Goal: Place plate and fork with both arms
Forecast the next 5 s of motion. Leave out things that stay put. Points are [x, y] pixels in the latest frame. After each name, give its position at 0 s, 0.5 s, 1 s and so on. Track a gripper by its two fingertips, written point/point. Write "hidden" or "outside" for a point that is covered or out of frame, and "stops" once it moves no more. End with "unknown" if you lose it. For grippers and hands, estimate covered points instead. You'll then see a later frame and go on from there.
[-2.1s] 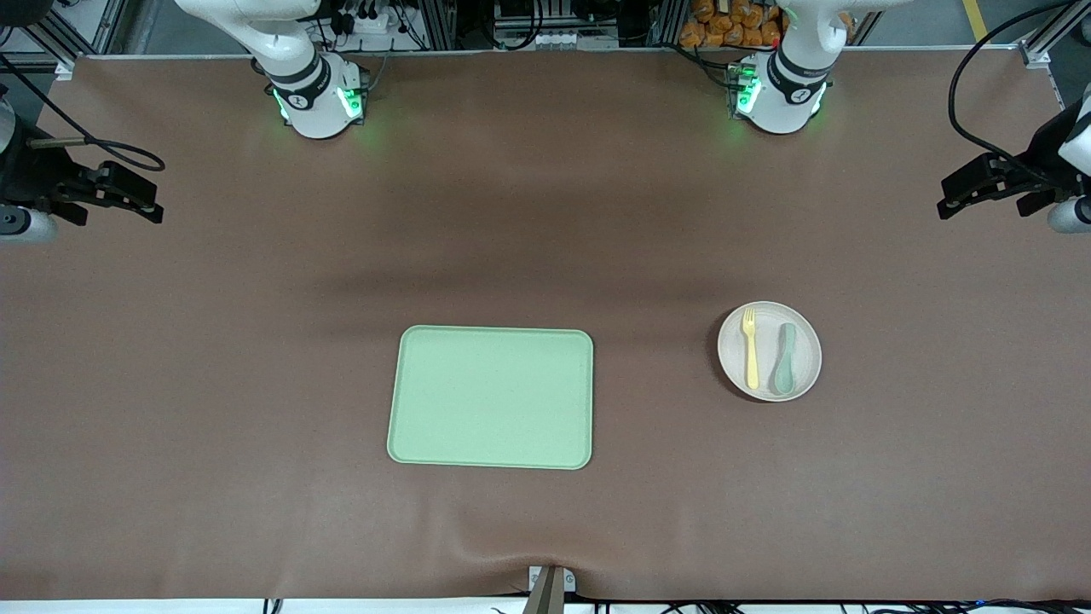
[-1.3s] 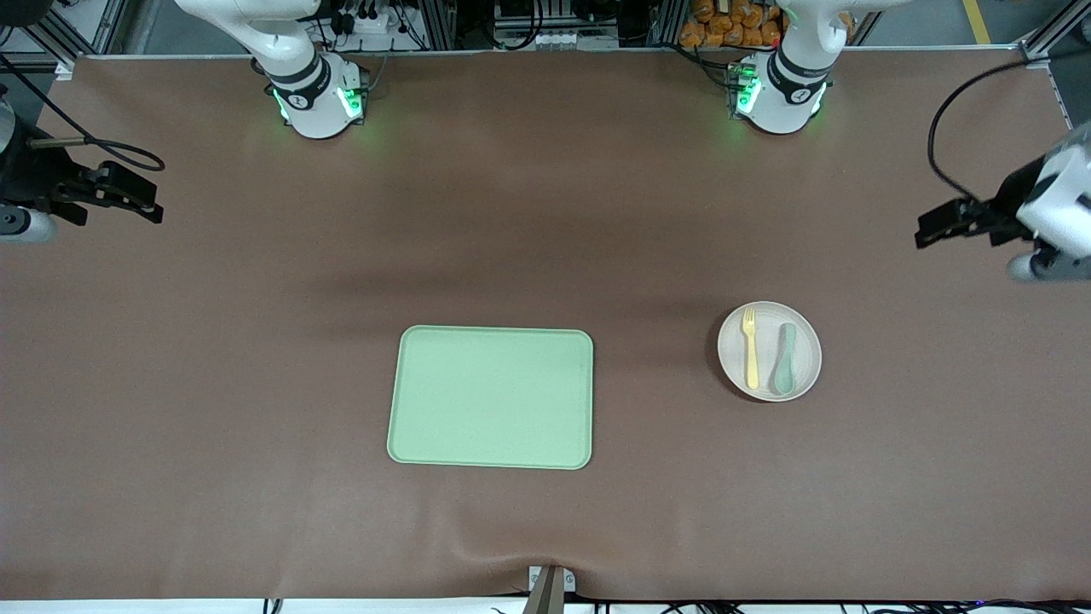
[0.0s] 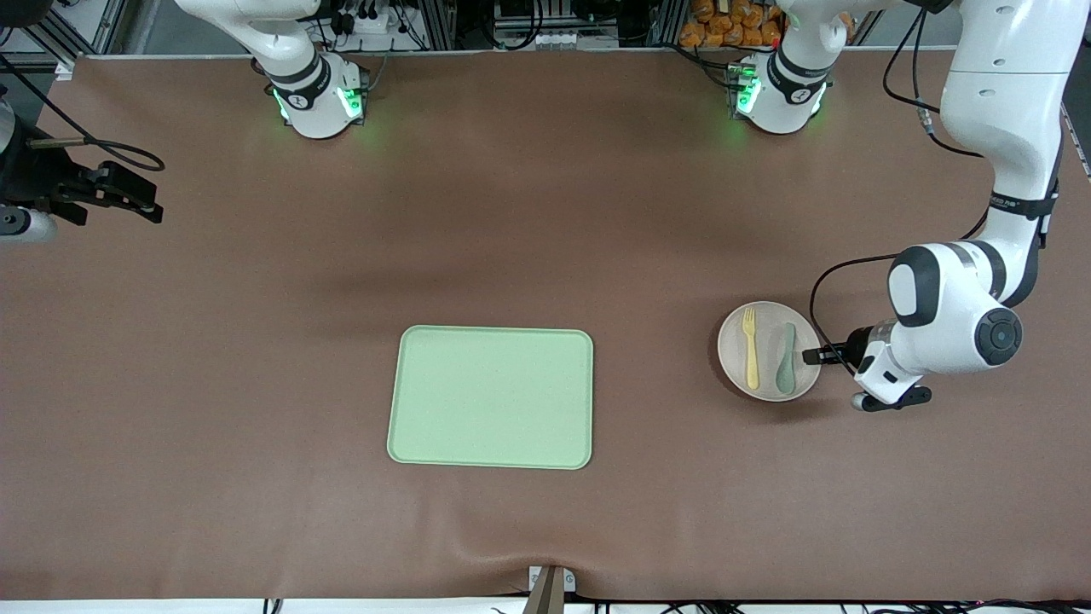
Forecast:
round beige plate: [769, 351] [769, 351] [769, 351] [758, 362] [735, 377] [643, 377] [527, 376] [526, 389] stops
yellow fork: [750, 350] [750, 350] [750, 350] [743, 360] [727, 375] [636, 373] [520, 374] [517, 387] stops
pale green spoon: [786, 358] [786, 358] [786, 358] [777, 368] [757, 382] [665, 383] [547, 382] [546, 392] stops
robot's left gripper: [805, 358]/[832, 353] [801, 357]/[826, 353] [803, 355]/[821, 352] [811, 356]/[814, 355] [787, 373]/[789, 373] [693, 373]/[695, 373] [577, 370]/[578, 370] [572, 379]/[574, 379] [574, 379]/[579, 378] [558, 380]/[593, 378] [639, 356]/[692, 354]
robot's right gripper: [89, 219]/[159, 217] [89, 219]/[159, 216] [89, 219]/[159, 216] [89, 219]/[159, 216] [89, 219]/[159, 216] [89, 219]/[159, 216] [98, 228]/[167, 225] [121, 242]/[186, 238] [139, 252]/[203, 248] [166, 273]/[229, 269] [302, 339]/[360, 328]

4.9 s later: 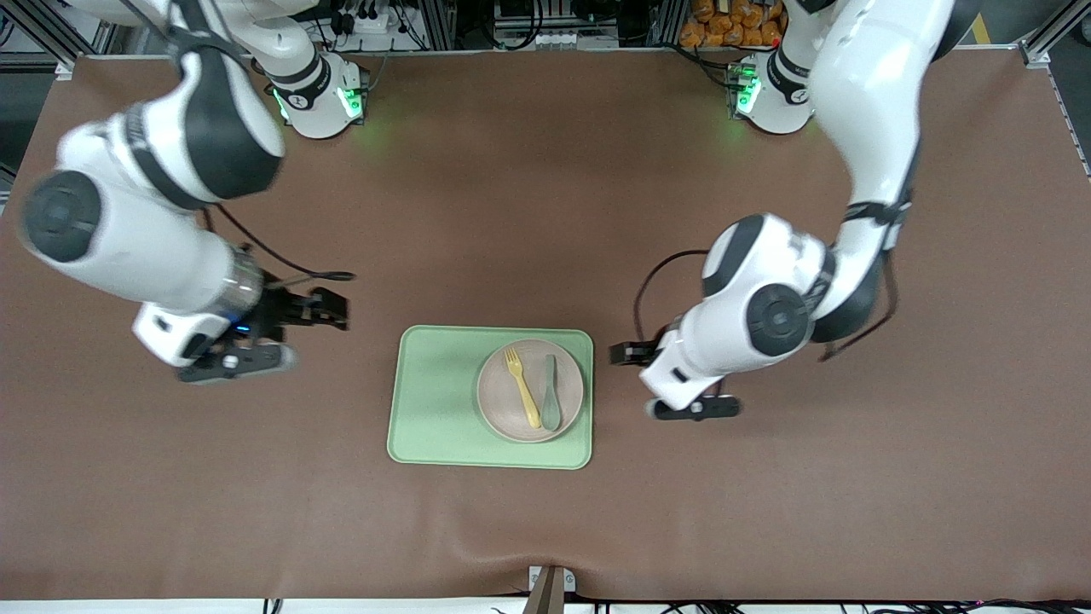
yellow fork: [523, 389] [523, 389] [523, 389] [523, 389] [523, 389] [523, 389] [523, 389] [523, 389] [521, 390] [505, 397] [474, 406]
robot's left gripper: [621, 359]/[672, 357] [791, 310]/[853, 305] [862, 253]/[928, 249] [871, 244]/[937, 241] [893, 234]/[962, 230] [903, 231]/[972, 226] [925, 222]/[996, 218] [923, 197]/[994, 192] stops
robot's right gripper: [284, 335]/[342, 324] [388, 380]/[444, 365] [450, 393]/[496, 377] [485, 390]/[518, 376] [492, 396]/[518, 385] [500, 394]/[525, 384] [503, 393]/[522, 386] [500, 395]/[525, 385] [511, 392]/[518, 389] [505, 389]/[512, 386] [462, 408]/[470, 407]

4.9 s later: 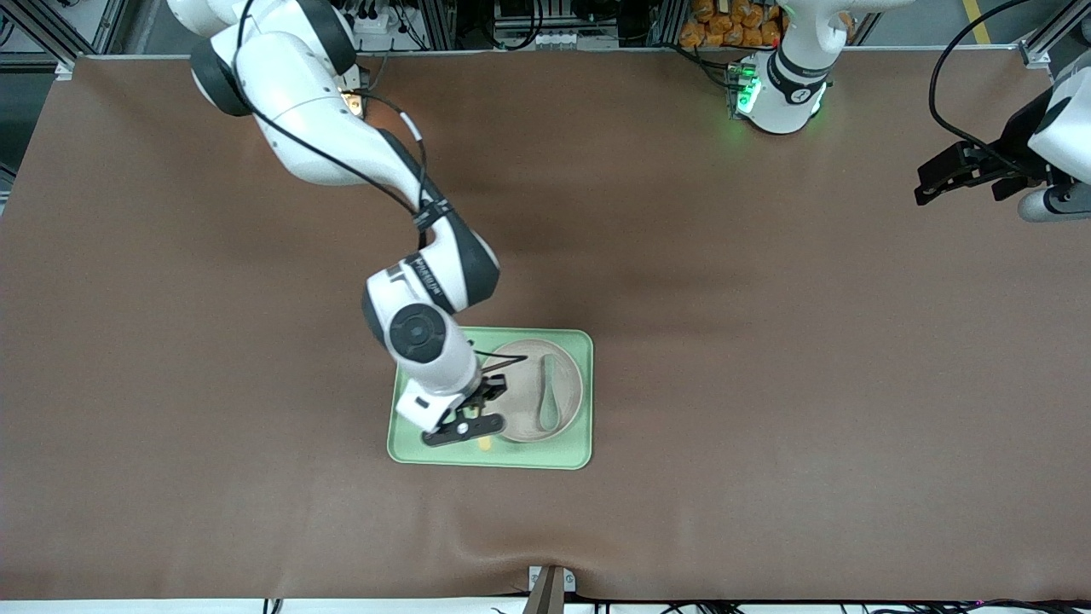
yellow fork: [479, 406] [440, 406] stops
robot's right gripper: [470, 405]/[478, 403] [433, 407]/[441, 406] [428, 404]/[435, 404] [432, 402]/[439, 402] [419, 401]/[450, 400] [374, 415]/[422, 416] [279, 398]/[332, 405] [158, 348]/[215, 358] [114, 282]/[174, 290] [110, 229]/[173, 236] [86, 228]/[150, 237]

